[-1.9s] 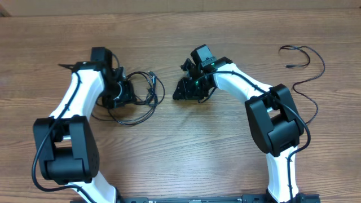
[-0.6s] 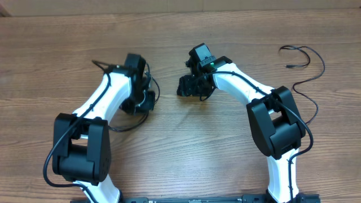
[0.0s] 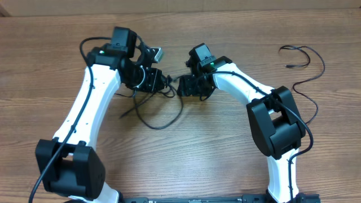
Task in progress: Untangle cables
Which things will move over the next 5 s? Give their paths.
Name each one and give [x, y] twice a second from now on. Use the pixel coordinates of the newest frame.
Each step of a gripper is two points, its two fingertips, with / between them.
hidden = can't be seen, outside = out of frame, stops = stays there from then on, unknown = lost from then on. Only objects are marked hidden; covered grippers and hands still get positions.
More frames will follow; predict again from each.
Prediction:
black cable with silver plug: [156, 100] [159, 99] [158, 107] [157, 106] [159, 107] [160, 107] [159, 108] [157, 108] [155, 110] [152, 111] [151, 111]
thin black cable: [146, 95] [147, 96] [147, 101] [146, 100] [146, 100] [146, 100] [145, 101] [143, 103] [143, 104] [141, 109] [140, 111]
robot's left gripper: [162, 86]/[162, 86] [155, 88]/[155, 88] [157, 101]/[157, 101] [158, 96]/[158, 96] [158, 96]/[158, 96] [159, 97]/[159, 97] [159, 100]/[159, 100] [159, 105]/[159, 105] [157, 110]/[157, 110] [148, 108]/[153, 111] [139, 108]/[151, 102]
robot's right gripper: [180, 93]/[194, 93] [185, 91]/[201, 93] [184, 90]/[197, 94] [186, 96]/[192, 100] [180, 86]/[180, 89] [176, 84]/[177, 90] [167, 89]/[169, 95] [168, 90]/[169, 91] [168, 92]/[168, 92] [169, 100]/[169, 100] [168, 100]/[168, 100]

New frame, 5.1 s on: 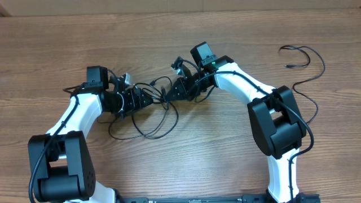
black cable with silver plug: [151, 111] [150, 109] [144, 110] [134, 112] [132, 111] [130, 108] [131, 109] [131, 109] [132, 111] [130, 116] [126, 117]
thin black cable: [140, 111] [140, 111] [137, 112] [133, 114] [132, 114] [131, 112] [131, 112] [132, 113] [132, 116] [135, 124] [130, 122]
robot's left gripper: [141, 108]/[152, 101] [145, 102]/[155, 91] [157, 96]/[157, 95] [140, 103]/[140, 102] [136, 103]/[136, 103] [135, 96]/[136, 95] [137, 99]/[137, 98] [137, 99]/[137, 99] [134, 100]/[134, 100] [128, 105]/[128, 105] [125, 107]/[130, 101]
robot's right gripper: [168, 99]/[168, 99] [167, 97]/[167, 97] [164, 101]/[164, 101] [170, 98]/[170, 98] [171, 100]/[176, 100] [158, 110]/[163, 110] [152, 111]/[158, 110] [155, 113]/[157, 112] [159, 114]/[159, 114] [162, 119]/[162, 119] [163, 110]/[163, 110]

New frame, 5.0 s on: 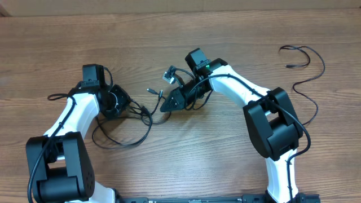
robot's right gripper: [163, 110]/[163, 110] [154, 122]/[158, 119] [155, 117]/[159, 115] [154, 118]/[158, 116] [155, 119]/[158, 118] [153, 120]/[157, 118] [155, 119]/[158, 117] [154, 117]/[158, 116] stops

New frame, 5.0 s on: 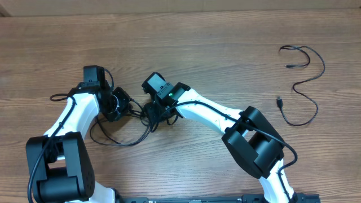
black cable with silver plug: [125, 117] [125, 117] [126, 117] [127, 115] [129, 115] [130, 115] [133, 116] [136, 116] stops
thin black cable: [129, 122] [130, 118] [130, 117] [136, 118] [147, 115] [156, 112] [160, 116] [164, 120] [165, 120] [167, 121] [168, 122]
robot's left gripper: [131, 108]/[131, 107] [131, 107]/[131, 107] [129, 108]/[129, 107] [125, 110]/[125, 109] [123, 112]/[123, 111] [119, 116]/[119, 116] [119, 114]/[119, 114] [131, 109]/[132, 109] [137, 108]/[137, 108] stops
robot's right gripper: [152, 117]/[156, 116] [154, 119]/[156, 118] [157, 118]/[158, 118] [165, 110]/[166, 110] [174, 100]/[174, 100] [178, 95]/[179, 95] [173, 96]/[185, 93] [157, 106]/[172, 98] [160, 112]/[171, 104] [160, 112]/[167, 101] [160, 113]/[166, 103]

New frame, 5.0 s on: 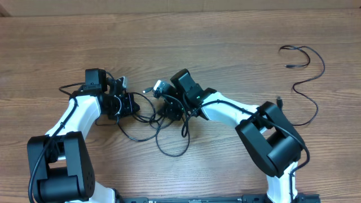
thin black cable: [168, 122] [164, 124] [166, 120] [178, 108] [192, 94] [210, 89] [240, 86] [255, 82] [256, 79] stops
robot's right gripper: [160, 113]/[166, 103] [163, 110]/[163, 110] [164, 105]/[164, 105] [172, 76]/[172, 76] [214, 53]/[214, 53] [252, 55]/[252, 55] [330, 58]/[330, 58] [303, 49]/[319, 55] [254, 54]/[266, 59] [194, 83]/[203, 82] [184, 90]/[194, 88]

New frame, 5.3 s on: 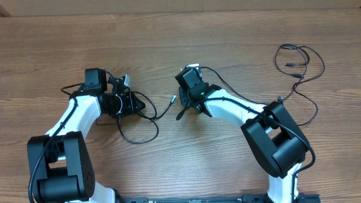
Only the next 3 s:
thin black cable: [257, 77] [258, 76] [262, 78] [262, 78] [262, 77] [267, 75] [278, 72]
robot's right gripper: [188, 92]/[194, 90] [197, 86]/[197, 86] [238, 69]/[238, 69] [229, 76]/[239, 74] [230, 83]/[236, 82] [245, 74]/[245, 74] [292, 62]/[298, 67]

